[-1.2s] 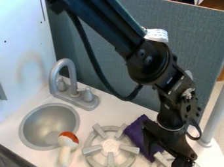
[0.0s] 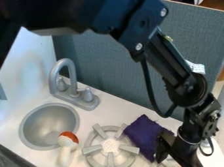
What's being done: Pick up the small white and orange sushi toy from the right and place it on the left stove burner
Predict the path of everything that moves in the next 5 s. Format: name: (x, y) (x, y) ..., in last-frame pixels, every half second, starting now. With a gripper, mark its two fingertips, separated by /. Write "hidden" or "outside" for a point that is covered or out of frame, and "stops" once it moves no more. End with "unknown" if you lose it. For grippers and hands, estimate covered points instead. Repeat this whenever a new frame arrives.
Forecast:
white and orange sushi toy: hidden hidden hidden hidden hidden (135, 140) (100, 126) (101, 138) (106, 145) (108, 145) (110, 144)
black robot gripper: (158, 163)/(182, 166) (162, 165)/(185, 166) (165, 166)/(187, 166) (154, 159)/(173, 161) (143, 150)/(158, 155) (128, 141)/(140, 147) (93, 126)/(105, 131) (93, 138)/(106, 142) (99, 145)/(111, 148) (99, 142)/(114, 146) (100, 139)/(118, 144)

